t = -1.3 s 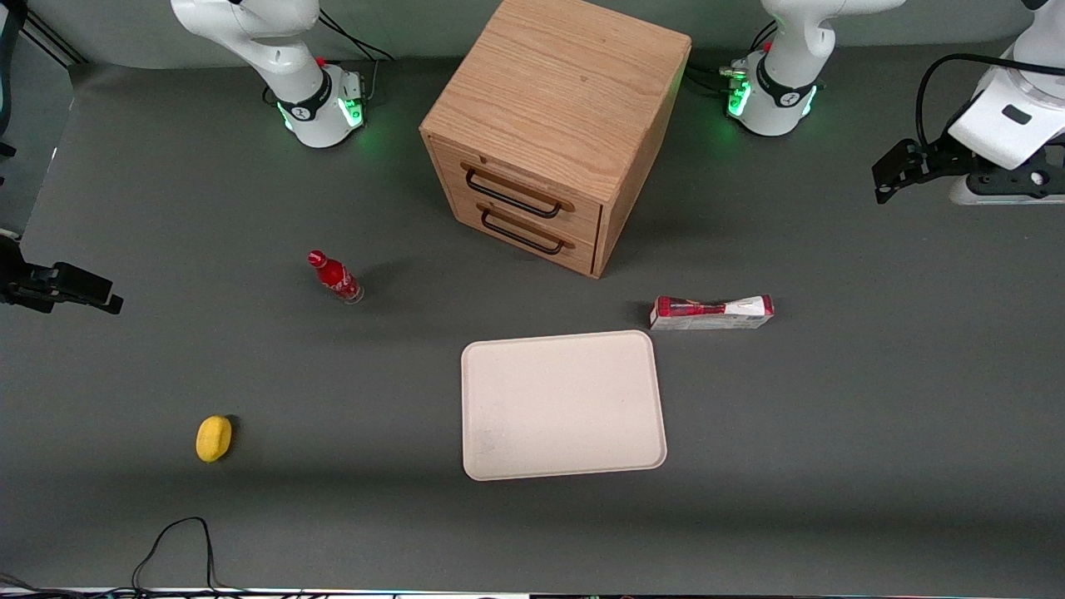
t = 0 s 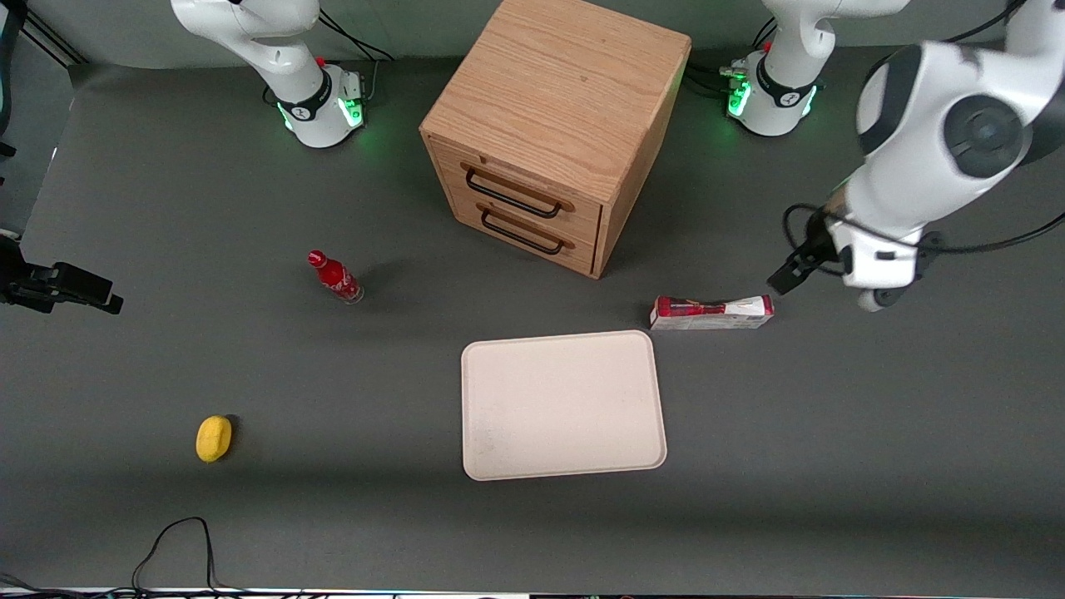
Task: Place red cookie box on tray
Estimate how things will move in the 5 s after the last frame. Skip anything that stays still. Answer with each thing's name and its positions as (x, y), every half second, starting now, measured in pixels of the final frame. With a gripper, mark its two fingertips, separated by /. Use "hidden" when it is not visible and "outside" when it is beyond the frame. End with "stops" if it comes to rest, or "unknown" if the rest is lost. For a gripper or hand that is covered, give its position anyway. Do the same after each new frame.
red cookie box: (711, 313) (711, 313) (711, 313) (712, 314) (728, 326) (761, 348) (695, 361) (662, 378) (639, 391) stops
gripper: (773, 284)/(809, 247) (720, 326)/(738, 283) (712, 332)/(722, 289) (710, 325)/(715, 303) (717, 322)/(717, 321) (759, 348)/(760, 347) (694, 358)/(696, 357) (626, 378)/(628, 378) (633, 395)/(635, 395) (635, 397)/(637, 397) (620, 403)/(656, 399)

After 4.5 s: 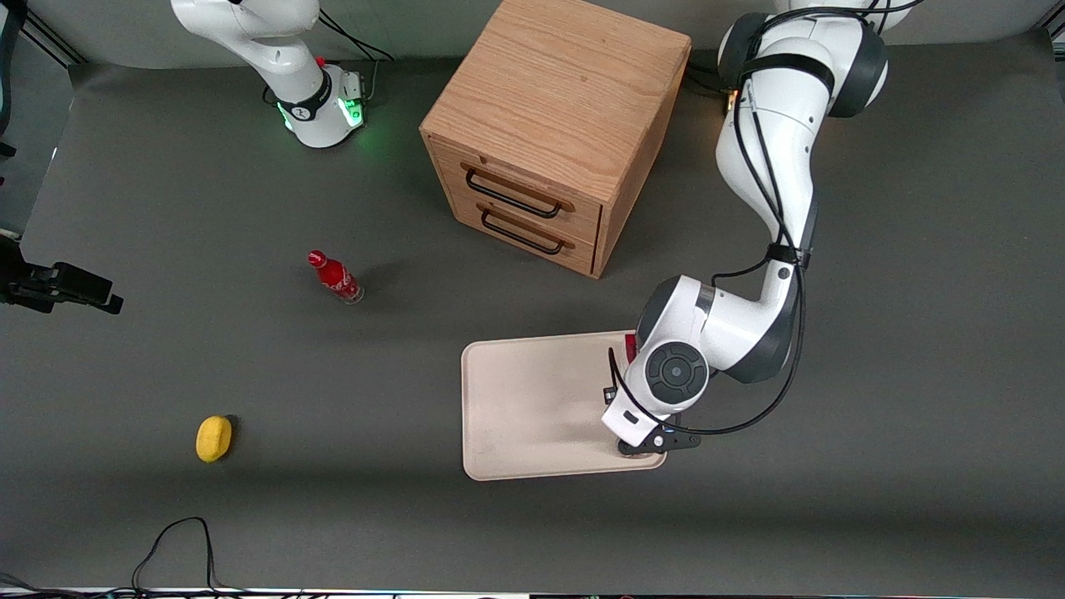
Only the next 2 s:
gripper: (635, 397)/(637, 397) (620, 403)/(655, 398) (665, 396)/(721, 387) (797, 329)/(859, 326) (894, 244)/(964, 244)

